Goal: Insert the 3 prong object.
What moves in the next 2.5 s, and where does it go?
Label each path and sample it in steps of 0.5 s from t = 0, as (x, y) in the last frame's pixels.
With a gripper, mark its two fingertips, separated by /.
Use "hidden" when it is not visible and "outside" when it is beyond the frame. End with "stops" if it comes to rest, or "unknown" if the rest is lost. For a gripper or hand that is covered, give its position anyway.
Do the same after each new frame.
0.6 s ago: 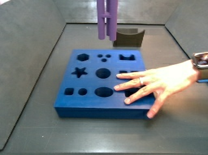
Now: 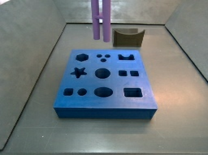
purple three-prong object: (101, 4) (98, 11) (99, 20) (99, 28) (104, 32) (106, 38)
gripper: outside outside (103, 6)/(92, 2) (103, 17)/(93, 12) (107, 20)/(98, 15) (111, 28)/(101, 23)

